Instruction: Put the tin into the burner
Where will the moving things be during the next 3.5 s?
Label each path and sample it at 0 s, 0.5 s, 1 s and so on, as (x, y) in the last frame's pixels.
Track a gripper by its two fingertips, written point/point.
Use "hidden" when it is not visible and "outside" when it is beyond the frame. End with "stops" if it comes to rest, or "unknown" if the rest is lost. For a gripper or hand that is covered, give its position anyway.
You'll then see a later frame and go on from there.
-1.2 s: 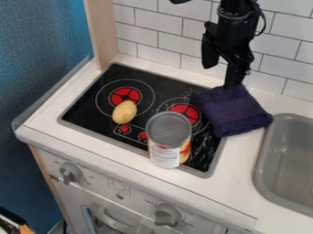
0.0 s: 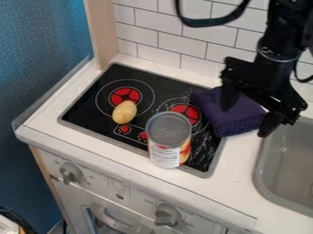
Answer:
tin can: (169, 140) (169, 140) (169, 140) (169, 137) (177, 123) (173, 109) (160, 96) (150, 86)
black robot gripper: (224, 109)/(262, 136) (182, 138)/(223, 162) (150, 166)/(191, 186) (151, 165)/(191, 179) (157, 151)/(196, 160) (153, 132)/(193, 136) (142, 116)/(180, 117) (133, 104)/(168, 104)

